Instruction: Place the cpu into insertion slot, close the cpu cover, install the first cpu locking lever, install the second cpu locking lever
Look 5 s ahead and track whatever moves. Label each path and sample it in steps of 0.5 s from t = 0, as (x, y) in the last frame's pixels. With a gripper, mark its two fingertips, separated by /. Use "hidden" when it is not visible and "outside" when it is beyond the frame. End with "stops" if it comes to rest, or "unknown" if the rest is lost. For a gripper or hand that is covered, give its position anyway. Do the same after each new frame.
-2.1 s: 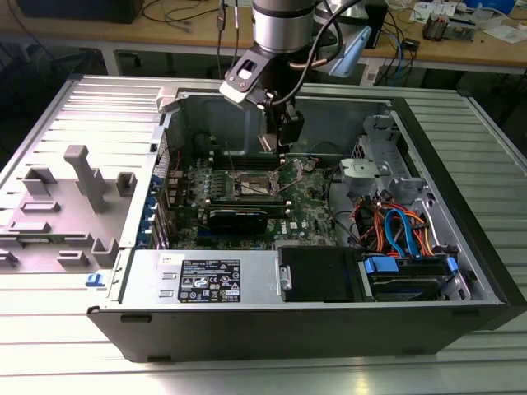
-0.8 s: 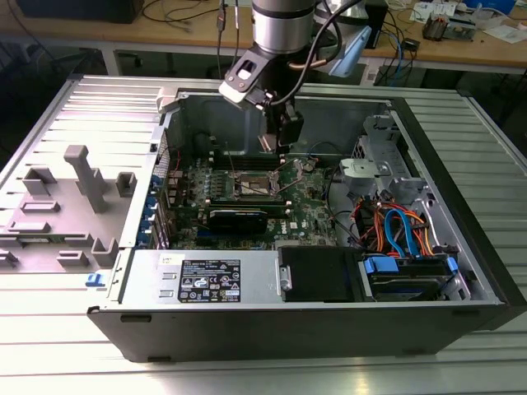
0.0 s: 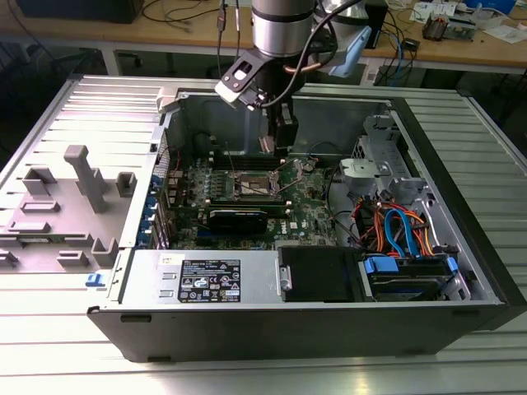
silver square CPU: (271, 145) (269, 146) (265, 148) (263, 153) (261, 157) (261, 160) (260, 162) (260, 166) (257, 171) (254, 174) (254, 175)
gripper: (279, 154)/(274, 137) (278, 156)/(273, 139) (272, 158)/(268, 140) (269, 161)/(266, 144) (265, 170)/(263, 153) (265, 172)/(262, 155) (264, 172)/(262, 155) (263, 177)/(262, 160) (260, 181)/(259, 164) (257, 184)/(256, 167) (256, 185)/(255, 168)

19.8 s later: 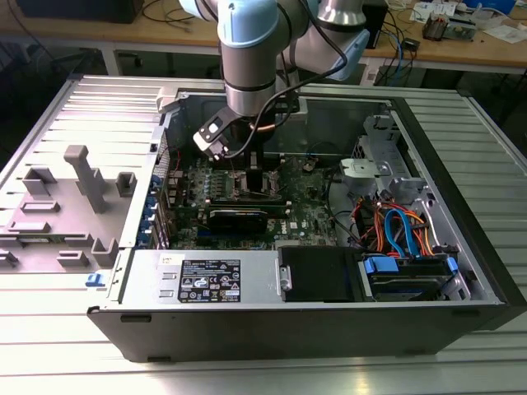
gripper: (255, 193)/(255, 172) (256, 191)/(256, 170) (256, 189)/(256, 174) (256, 184)/(256, 178) (257, 179)/(257, 179) stops

